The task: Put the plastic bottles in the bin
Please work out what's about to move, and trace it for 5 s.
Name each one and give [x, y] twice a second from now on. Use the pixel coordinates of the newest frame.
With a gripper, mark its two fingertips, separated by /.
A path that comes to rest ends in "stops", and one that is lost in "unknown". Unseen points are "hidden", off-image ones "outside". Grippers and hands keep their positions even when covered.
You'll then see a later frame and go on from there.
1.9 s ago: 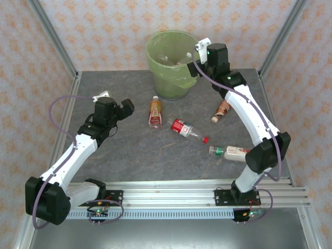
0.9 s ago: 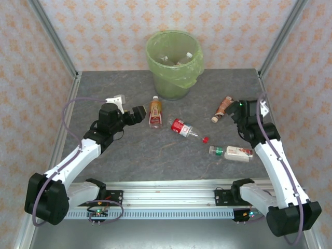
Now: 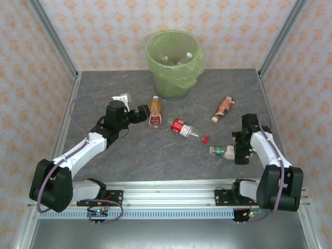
white-label bottle with green band: [232, 153] [232, 153] [233, 149] [236, 141] [231, 129] [224, 112] [219, 81] [209, 56] [200, 32] [196, 34] [190, 52]
robot's left gripper: [132, 111]/[147, 108] [132, 110]/[148, 106] [132, 110]/[148, 107] [133, 111]/[148, 106] [135, 112]/[149, 107] [138, 111]/[153, 105] [135, 113]/[149, 105] [133, 115]/[148, 107] [131, 116]/[145, 108] [124, 118]/[139, 109] [123, 120]/[139, 111]
robot's right gripper: [235, 142]/[237, 160] [232, 147]/[233, 162] [234, 147]/[235, 159] [237, 134]/[238, 144] [231, 122]/[234, 130] [222, 110]/[225, 117] [219, 73]/[221, 80] [209, 43]/[211, 50] [194, 18]/[201, 23] [191, 31]/[200, 32] [184, 39]/[198, 38]

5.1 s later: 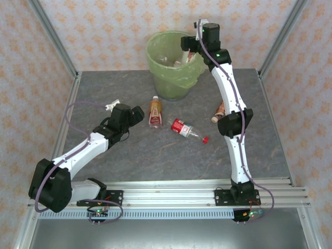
robot's left gripper: [123, 120]/[139, 111] [127, 123]/[143, 115] [135, 121]/[151, 115] [141, 121]/[157, 116] [144, 117]/[162, 114] [147, 115]/[164, 113] [148, 115]/[165, 114] [147, 114]/[162, 115] [147, 116]/[160, 116] [148, 114]/[159, 114] [144, 113]/[155, 113]
robot's right gripper: [184, 40]/[199, 38] [183, 40]/[202, 38] [190, 55]/[209, 51] [200, 74]/[220, 71] [208, 92]/[227, 94] [211, 98]/[229, 102] [211, 99]/[229, 103] [211, 99]/[229, 104] [213, 99]/[232, 104] stops

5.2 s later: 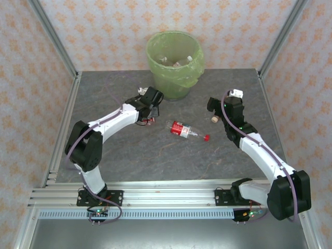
gold and red tea bottle: [148, 108] [143, 100] [144, 83] [153, 66] [166, 53] [180, 39] [175, 47] [169, 59] stops
robot's left gripper: [142, 110]/[153, 109] [137, 103]/[148, 101] [135, 88]/[147, 86] [146, 62]/[159, 60] [160, 48]/[173, 47] [172, 41]/[184, 41] [163, 46]/[180, 45] [164, 41]/[183, 40] [159, 47]/[178, 44] [145, 65]/[164, 61] [126, 86]/[145, 80]
robot's right gripper: [214, 99]/[233, 104] [215, 96]/[233, 103] [217, 97]/[235, 104] [220, 98]/[238, 106] [223, 100]/[240, 109] [223, 102]/[241, 110] [223, 103]/[241, 111] [223, 103]/[241, 111] [221, 106]/[238, 114] [223, 108]/[239, 117] [219, 108]/[235, 117]

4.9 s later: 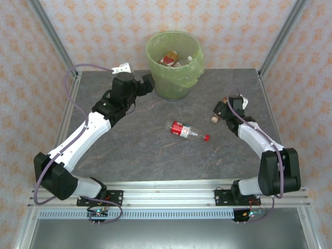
brown coffee bottle: [223, 108] [223, 108] [223, 108] [223, 108] [224, 108] [225, 108] [228, 104] [229, 93] [223, 75] [211, 61] [194, 49]
robot's left gripper: [129, 82]/[148, 76] [116, 97]/[134, 89] [113, 100]/[131, 90] [112, 101]/[130, 92] [113, 102]/[130, 93] [113, 103]/[130, 93] [112, 103]/[130, 93] [112, 104]/[130, 94] [112, 104]/[129, 95] [112, 105]/[129, 95] [109, 107]/[126, 97]
robot's right gripper: [221, 107]/[237, 116] [215, 109]/[230, 118] [214, 110]/[226, 118] [215, 112]/[224, 118] [215, 113]/[223, 118] [218, 115]/[223, 118] [221, 111]/[226, 114] [222, 101]/[227, 104] [215, 86]/[221, 88] [205, 70]/[211, 70] [190, 61]/[196, 59]

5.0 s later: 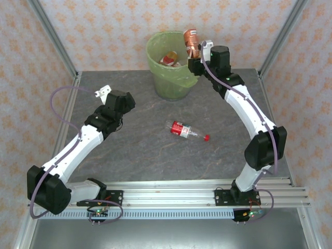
brown coffee bottle: [193, 49] [189, 42] [182, 50] [184, 53] [189, 55] stops
robot's left gripper: [108, 107]/[126, 97] [106, 109]/[124, 99] [104, 109]/[122, 99] [104, 109]/[122, 99] [111, 110]/[129, 101] [116, 110]/[134, 102] [115, 110]/[133, 103] stops
robot's right gripper: [190, 60]/[196, 59] [186, 50]/[192, 49] [179, 50]/[189, 47] [176, 51]/[192, 46] [178, 63]/[195, 52] [170, 101]/[184, 88] [172, 122]/[182, 107] [184, 138]/[192, 124] [186, 142]/[193, 128] [185, 141]/[190, 130] [183, 136]/[187, 128]

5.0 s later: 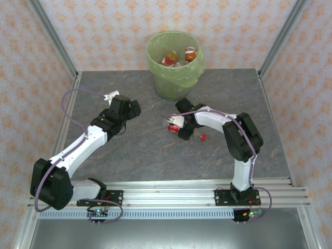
clear cola bottle with red cap: [183, 129] [182, 125] [182, 120] [179, 110] [181, 95] [175, 67] [171, 52] [170, 35] [168, 42] [173, 48] [174, 50]
robot's left gripper: [116, 112]/[134, 105] [117, 111]/[134, 104] [117, 111]/[134, 104] [117, 111]/[134, 104] [117, 111]/[134, 104] [116, 111]/[134, 104] [121, 108]/[138, 102] [124, 106]/[141, 102] [125, 108]/[142, 104] [126, 109]/[143, 105] [116, 109]/[134, 103]
robot's right gripper: [183, 136]/[187, 128] [183, 132]/[186, 124] [182, 127]/[186, 119] [179, 117]/[184, 109] [178, 102]/[184, 94] [171, 75]/[178, 66] [166, 59]/[174, 50] [162, 37]/[172, 29] [161, 49]/[173, 39] [161, 49]/[177, 36] [173, 52]/[191, 37]

